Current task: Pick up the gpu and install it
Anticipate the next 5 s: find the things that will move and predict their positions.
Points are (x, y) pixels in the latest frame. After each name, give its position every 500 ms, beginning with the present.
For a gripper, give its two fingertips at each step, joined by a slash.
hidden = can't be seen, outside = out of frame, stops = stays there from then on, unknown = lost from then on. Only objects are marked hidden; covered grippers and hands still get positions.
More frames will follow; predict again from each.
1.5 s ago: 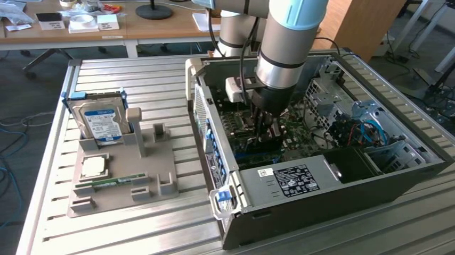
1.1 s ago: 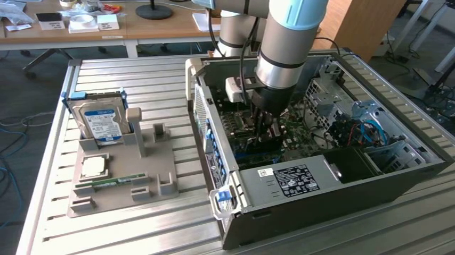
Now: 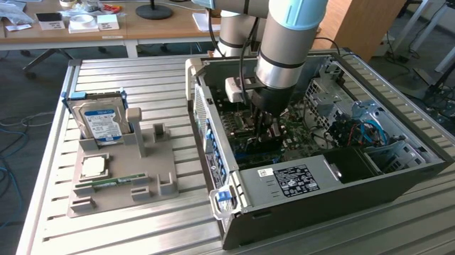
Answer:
gripper: (256, 138)/(258, 143) (256, 138)/(258, 144) (256, 138)/(258, 144) (256, 138)/(258, 144) (255, 138)/(258, 144) (255, 137)/(258, 145) (254, 134)/(260, 147) (254, 132)/(260, 148) (254, 131)/(261, 147) (255, 127)/(262, 143) (256, 124)/(263, 139)

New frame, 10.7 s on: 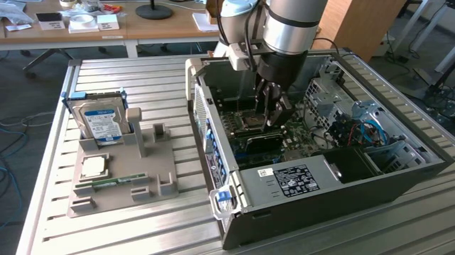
gripper: (259, 113)/(267, 129) (259, 113)/(267, 129) (259, 113)/(267, 129) (259, 113)/(266, 129) (260, 117)/(265, 126) (262, 120)/(263, 123) stops

